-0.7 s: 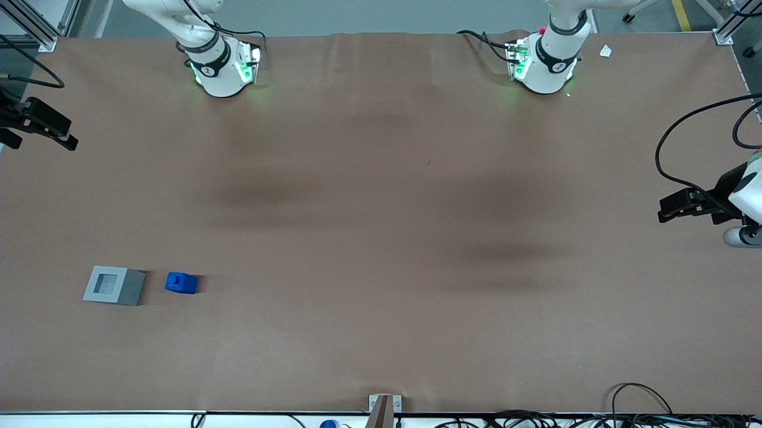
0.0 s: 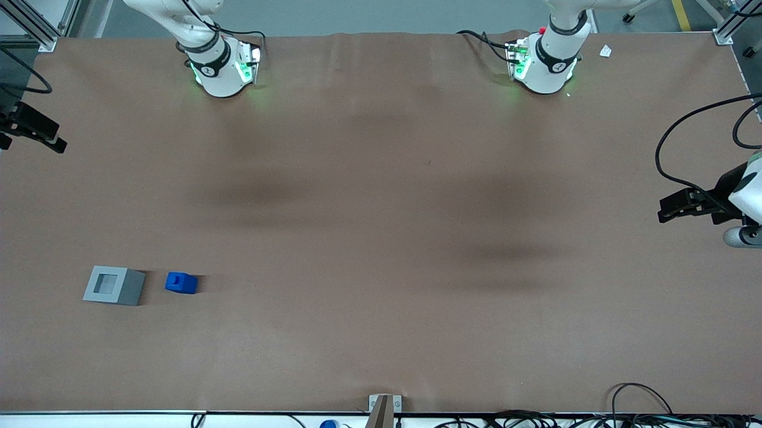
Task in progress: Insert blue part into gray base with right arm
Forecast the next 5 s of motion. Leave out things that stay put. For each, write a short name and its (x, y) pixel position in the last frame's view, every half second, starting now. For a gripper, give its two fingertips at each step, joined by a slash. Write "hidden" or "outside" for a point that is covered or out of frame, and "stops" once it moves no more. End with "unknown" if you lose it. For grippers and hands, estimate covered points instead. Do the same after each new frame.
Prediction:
blue part: (181, 283) (181, 283) (181, 283) (181, 283) (181, 283) (181, 283) (181, 283) (176, 281) (153, 275) (117, 273) (100, 274)
gripper: (13, 146)/(63, 149) (49, 201)/(91, 205) (97, 231)/(133, 235) (142, 259)/(176, 260) (163, 275)/(194, 276) (156, 277)/(187, 279) (163, 283)/(189, 284) (169, 284)/(185, 285) (133, 276)/(151, 278) (99, 274)/(117, 275) (79, 274)/(98, 276)

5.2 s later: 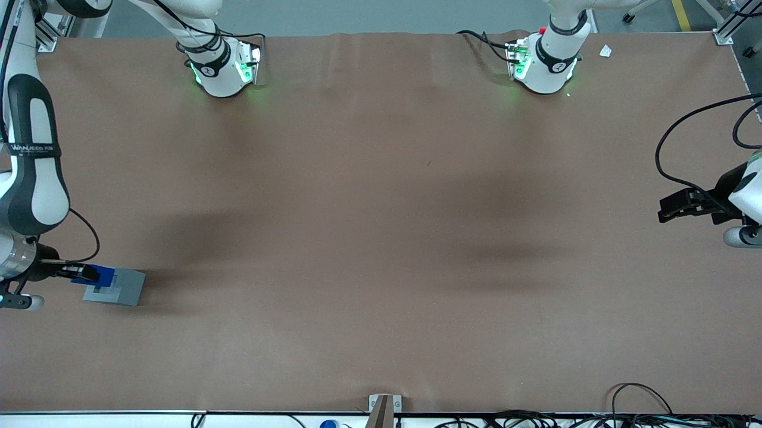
gripper: (80, 276)/(98, 278) (82, 282)/(100, 283) (83, 281)/(101, 283) (83, 280)/(100, 282) (82, 280)/(99, 282) (82, 283)/(99, 284) (85, 285)/(103, 287) (77, 283)/(108, 286) (69, 284)/(102, 287) (25, 237)/(65, 239) (16, 157)/(64, 160)

